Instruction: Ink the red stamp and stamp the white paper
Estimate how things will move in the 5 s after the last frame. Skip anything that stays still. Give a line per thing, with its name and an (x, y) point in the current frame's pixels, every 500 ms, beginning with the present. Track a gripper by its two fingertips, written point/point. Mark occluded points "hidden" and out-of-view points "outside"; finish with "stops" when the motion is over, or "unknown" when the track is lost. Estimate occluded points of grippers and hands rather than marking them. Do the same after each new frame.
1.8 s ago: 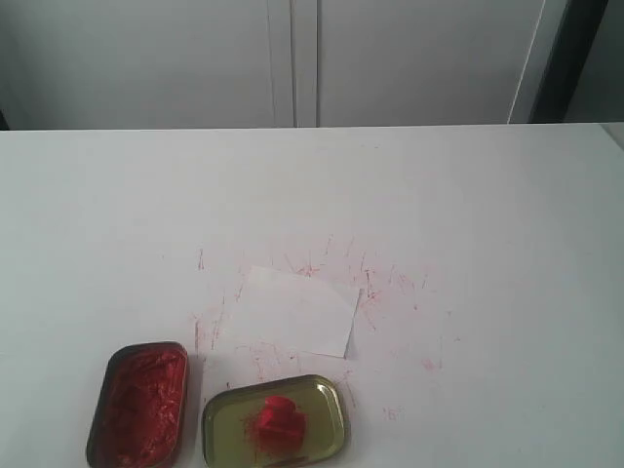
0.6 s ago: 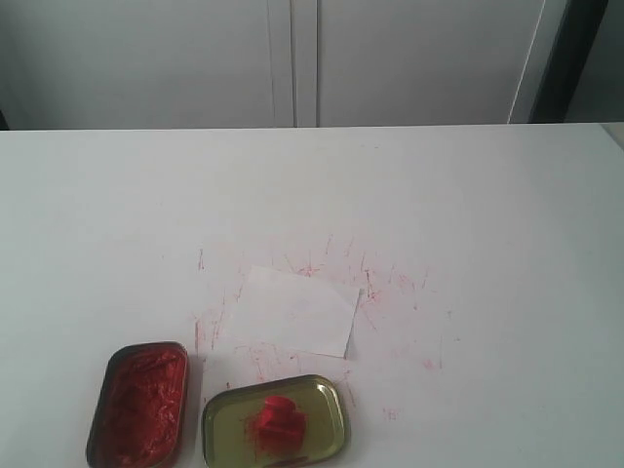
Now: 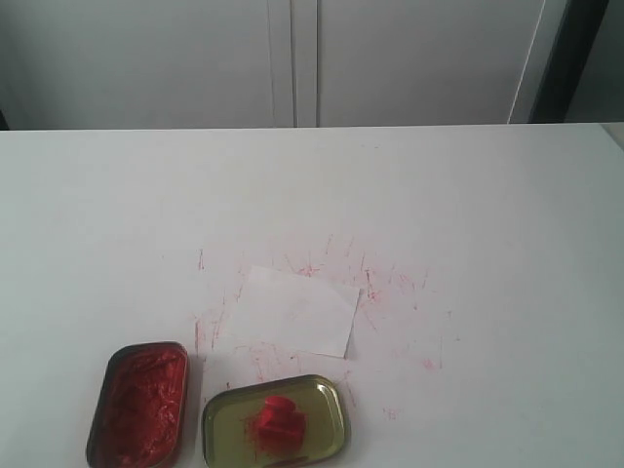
robot's right gripper: outside outside outside outside (598, 301)/(598, 301) (565, 306)/(565, 306) (475, 313)/(475, 313) (381, 337)/(381, 337) (293, 383)/(293, 383) (272, 403)/(272, 403) (262, 413)/(266, 373)

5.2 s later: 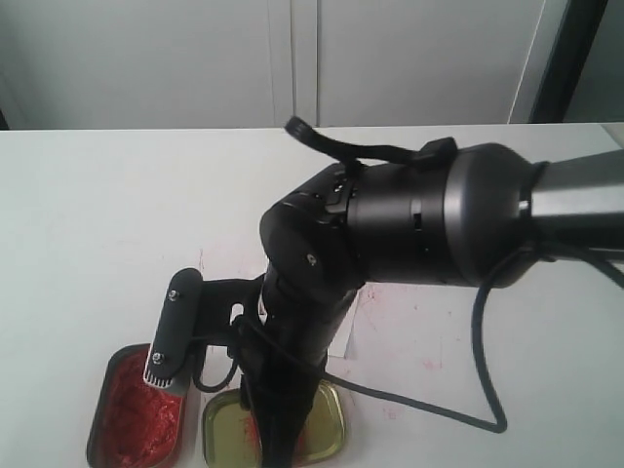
red stamp: (280, 423) (280, 423) (280, 423) hidden hidden (237, 351) (190, 356) (145, 390) stops
robot's right gripper: (263, 420)/(268, 380) (276, 431)/(282, 394) (278, 436)/(285, 401) (280, 432)/(284, 414) (276, 414)/(280, 397) (220, 355)/(231, 342) (171, 365)/(185, 353) (130, 401)/(145, 390) (136, 397)/(151, 387) (138, 401)/(153, 392) (142, 413)/(157, 404)

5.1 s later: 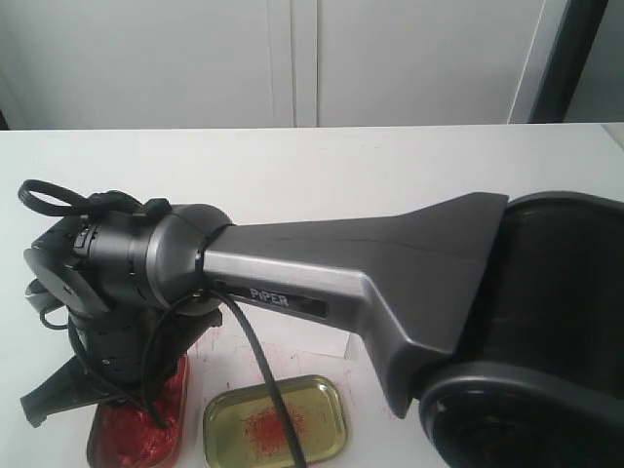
red stamp: (142, 388) (142, 388) (150, 382) (159, 377) (160, 375) (156, 377) hidden hidden hidden hidden hidden
red ink pad tin: (138, 406) (138, 406) (146, 402) (154, 399) (154, 396) (150, 393) (151, 394) (156, 397) (158, 397) (147, 389) (144, 395)
robot's right gripper: (143, 413)/(158, 404) (147, 418)/(162, 409) (141, 405)/(156, 395) (153, 389)/(168, 380) (156, 389)/(170, 379) (144, 391)/(158, 381) (148, 376)/(161, 366) (151, 383)/(164, 373) (155, 388)/(167, 378) (143, 373)/(156, 364) (138, 379)/(151, 371)

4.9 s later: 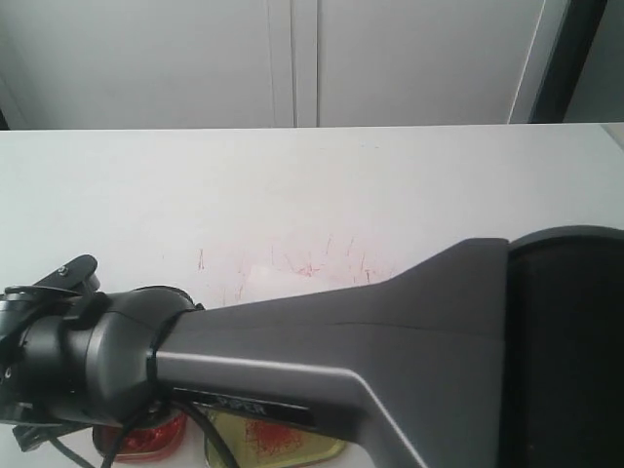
red stamp: hidden hidden hidden hidden hidden hidden hidden (224, 291) (239, 291) (262, 292) (277, 291)
robot's right gripper: (140, 381)/(153, 372) (137, 381)/(149, 372) (153, 379)/(165, 371) (147, 370)/(159, 362) (151, 368)/(163, 359) (132, 351)/(145, 344) (165, 308)/(178, 302) (201, 291)/(213, 286) (241, 274)/(252, 271) (257, 289)/(268, 287) (270, 288)/(280, 284)

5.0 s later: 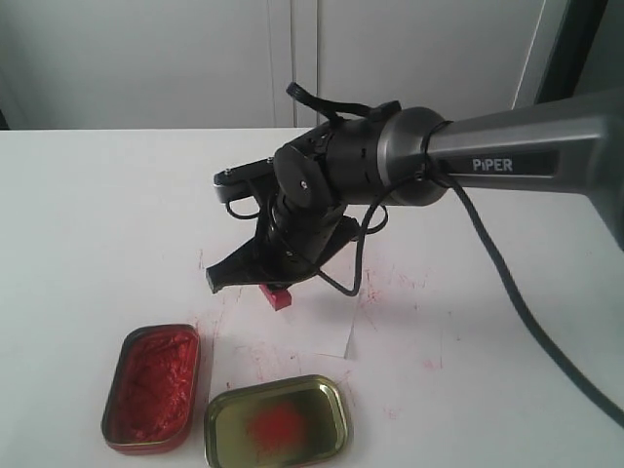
red stamp: (277, 291) (284, 298) (283, 301) (282, 302) (280, 303) (274, 308) (267, 313) (261, 320) (255, 321) (254, 314) (256, 306)
white paper: (294, 311) (294, 311) (293, 310) (292, 310) (290, 311) (284, 315) (278, 320) (273, 328) (271, 336) stops
robot's right gripper: (270, 288)/(280, 284) (276, 297)/(285, 292) (282, 316)/(292, 311) (282, 322)/(291, 318) (282, 324)/(291, 319) (278, 316)/(288, 311) (269, 315)/(278, 310) (249, 327)/(258, 321) (245, 314)/(255, 307) (245, 312)/(254, 305) (250, 299)/(261, 294)

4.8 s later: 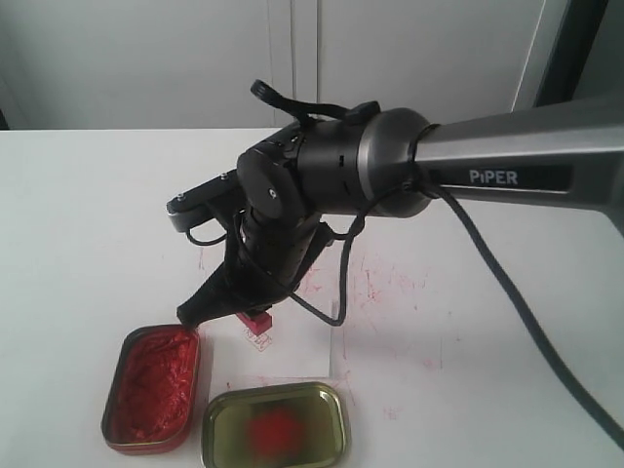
red stamp: (255, 315) (256, 292) (253, 261) (278, 279) (306, 289) (326, 292) (342, 270) (358, 256) (366, 269) (364, 274) (368, 278)
robot's right gripper: (247, 313)/(257, 306) (248, 291)/(259, 288) (243, 259)/(254, 260) (267, 281)/(276, 284) (296, 282)/(303, 287) (315, 283)/(322, 289) (329, 262)/(336, 268) (346, 248)/(353, 254) (351, 266)/(358, 272) (343, 260)/(363, 277) (380, 239)/(407, 261)

